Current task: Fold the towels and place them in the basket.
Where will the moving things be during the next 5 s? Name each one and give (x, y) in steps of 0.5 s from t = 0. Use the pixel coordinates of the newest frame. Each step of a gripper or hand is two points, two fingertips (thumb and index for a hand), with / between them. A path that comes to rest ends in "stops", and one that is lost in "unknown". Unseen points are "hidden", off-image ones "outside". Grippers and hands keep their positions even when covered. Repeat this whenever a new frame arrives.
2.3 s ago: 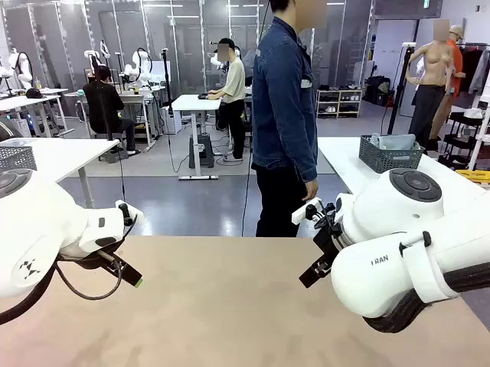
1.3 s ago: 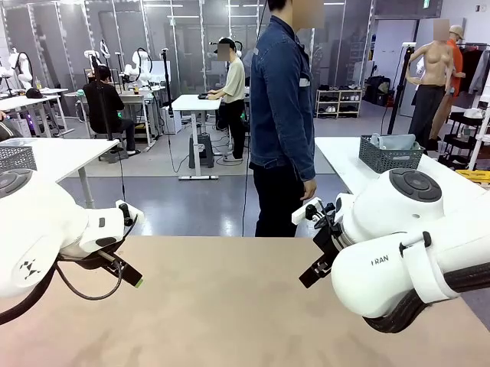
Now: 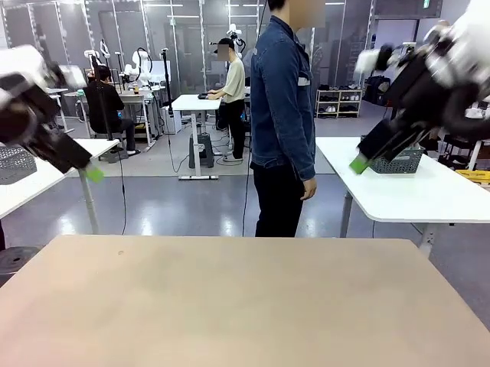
dark gray perforated basket: (391, 154) (391, 154) (391, 154) (391, 154) (391, 154) (386, 154) (366, 149) (377, 122) (388, 102) (389, 96) (388, 96)
green towel: hidden hidden hidden hidden hidden hidden hidden hidden (375, 101) (365, 117) (351, 139)
blue-gray towel: (394, 144) (394, 144) (394, 144) (394, 144) (394, 144) (388, 143) (368, 136) (369, 116) (362, 130) (354, 146) (354, 146)
blue-gray towel: hidden hidden hidden hidden hidden hidden hidden hidden (373, 117) (373, 128) (373, 143)
hand on the left: (311, 195)/(302, 200) (312, 194)/(304, 198) (311, 188)/(302, 193) (331, 173)/(324, 179) (366, 157)/(362, 165) (400, 146)/(401, 156) (382, 139)/(381, 150) (384, 115)/(385, 125) (389, 98)/(392, 106) (390, 91)/(395, 97) (389, 90)/(394, 96)
robot's left gripper: (102, 183)/(74, 173) (7, 121)/outside outside outside stops
robot's right gripper: (382, 162)/(352, 172) (466, 115)/(436, 119) outside stops

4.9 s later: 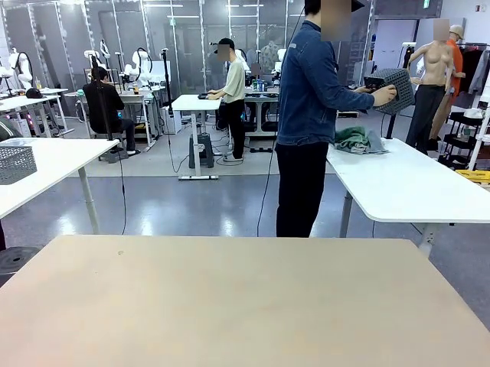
dark gray perforated basket: (390, 91) (379, 116) (399, 146) (426, 178) (445, 182) stops
green towel: (351, 138) (350, 141) (350, 141) (350, 141) (350, 141) (350, 141) (350, 141) (350, 140) (347, 131) (345, 122) (348, 128)
green towel: (352, 144) (352, 144) (352, 144) (352, 144) (352, 144) (352, 144) (352, 144) (352, 144) (345, 143) (338, 143) (335, 145)
hand on the left: (391, 86)/(396, 91) (382, 109)/(386, 117) (327, 159)/(326, 166) (260, 216)/(253, 220) (288, 202)/(281, 207) (320, 197)/(312, 202) (327, 199)/(317, 203) (326, 200)/(316, 205) (327, 197)/(318, 203) (328, 195)/(320, 201) (331, 165)/(326, 170)
hand on the right: (366, 88)/(371, 90) (364, 101)/(369, 103) (383, 127)/(389, 129) (407, 156)/(414, 158) (410, 157)/(421, 156) (369, 152)/(377, 151) (348, 143)/(355, 143) (354, 135)/(361, 134) (353, 113)/(359, 114) (352, 90)/(356, 93) (350, 89)/(355, 92)

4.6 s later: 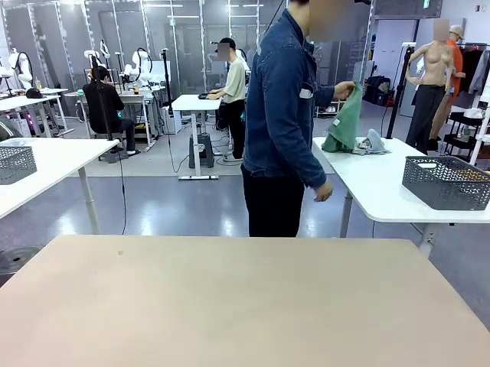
green towel: (345, 120) (348, 130) (352, 139) (312, 157) (262, 176) (229, 224) (222, 313) (217, 308) stops
hand on the left: (328, 195)/(320, 201) (332, 157)/(328, 163) (335, 119)/(336, 124) (283, 129)/(285, 135) (216, 151)/(218, 158) (174, 191)/(175, 199) (168, 258)/(167, 268) (173, 256)/(171, 265) (176, 230)/(169, 237) (206, 227)/(200, 233) (237, 223)/(230, 228)
hand on the right: (352, 86)/(355, 89) (349, 90)/(355, 93) (346, 94)/(354, 96) (322, 117)/(327, 122) (294, 146)/(295, 155) (278, 192)/(276, 203) (281, 264)/(279, 276) (274, 261)/(272, 273) (283, 225)/(294, 232) (296, 194)/(304, 201) (309, 164)/(314, 169)

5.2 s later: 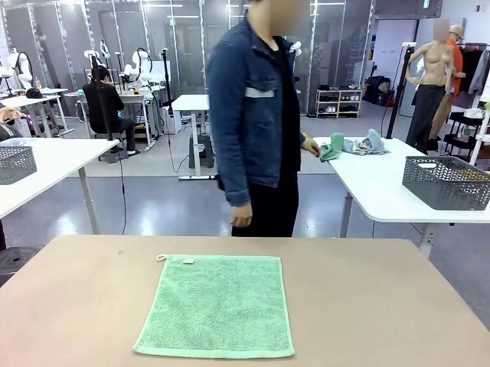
green towel: (332, 148) (332, 148) hidden hidden hidden hidden hidden hidden hidden (371, 163) (367, 166)
hand on the left: (249, 222)/(243, 226) (321, 194)/(313, 200) outside outside outside outside outside (377, 142)/(373, 149) (372, 152)/(369, 159) (368, 161)/(365, 169) (354, 169)/(349, 176)
hand on the right: (315, 151)/(318, 157) (327, 146)/(331, 151) outside outside outside outside outside outside outside outside outside
robot's left gripper: outside (4, 182)/outside (41, 273)/(47, 227) (56, 296)/(71, 250) (57, 297)/(72, 250) (83, 327)/(101, 284) (110, 352)/(131, 311) (118, 363)/(139, 323) outside/(144, 328) (132, 363)/(147, 325) outside/(147, 330)
robot's right gripper: outside (437, 152)/(423, 177) (378, 227)/(381, 264) (361, 236)/(367, 275) (361, 238)/(367, 277) (327, 269)/(334, 310) (314, 297)/(321, 339) (299, 308)/(305, 349) (291, 320)/(296, 360) (289, 328)/outside (288, 330)/outside

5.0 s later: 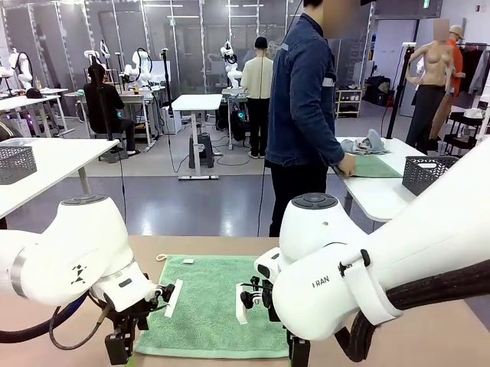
green towel: (367, 166) (361, 167) (362, 165) (364, 166) (364, 166) (366, 167) (367, 161) (369, 144) hidden hidden hidden
hand on the left: (354, 169)/(349, 176) (348, 170)/(343, 177) (381, 155)/(380, 164) (389, 162)/(386, 170) (390, 168)/(390, 175) (383, 169)/(384, 177) outside outside outside outside outside
hand on the right: outside outside outside outside outside outside (354, 136)/(359, 137) (361, 127)/(367, 127) (364, 135)/(371, 134) outside outside
robot's left gripper: outside/(147, 330) outside/(149, 331) outside/(150, 337) (142, 362)/(148, 343) (143, 357)/(145, 353) (143, 348)/(143, 348) (140, 330)/(140, 330) (137, 316)/(137, 316) (155, 290)/(155, 290) (164, 273)/(164, 273) (167, 268)/(167, 268)
robot's right gripper: (288, 330)/outside (285, 333)/outside (285, 338)/outside (284, 344)/(286, 363) (283, 349)/(284, 352) (284, 347)/(284, 349) (279, 333)/(279, 335) (284, 305)/(284, 307) (274, 288)/(274, 289) (278, 277)/(278, 278) (281, 278)/(281, 279)

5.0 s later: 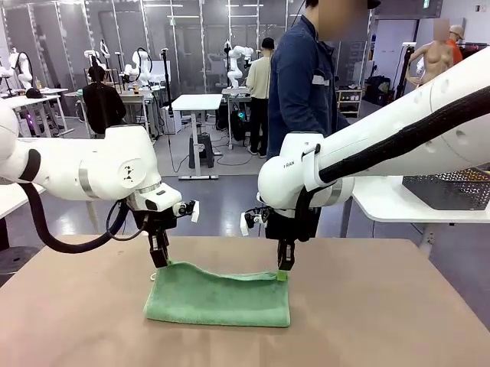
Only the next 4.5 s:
green towel: hidden hidden hidden hidden (384, 186) (391, 197) hidden hidden hidden hidden
hand on the left: outside outside outside outside (401, 184)/(398, 191) (402, 197)/(397, 204) outside outside outside (292, 200)/(283, 204)
hand on the right: outside outside outside outside outside outside outside (338, 143)/(341, 145) (348, 141)/(352, 143) (366, 138)/(371, 140)
robot's left gripper: (167, 268)/(167, 268) (169, 269)/(169, 269) (170, 270)/(171, 259) (166, 268)/(167, 252) (166, 270)/(167, 252) (162, 249)/(160, 231) (117, 200)/(107, 184) (59, 174)/(42, 151) (45, 173)/(26, 149) (46, 174)/(28, 150)
robot's right gripper: (281, 278)/(281, 279) (280, 276)/(280, 277) (281, 263)/(281, 272) (282, 257)/(280, 272) (282, 257)/(280, 273) (286, 259)/(276, 274) (304, 282)/(282, 291) (305, 289)/(280, 294) (304, 290)/(279, 294) (306, 294)/(279, 295)

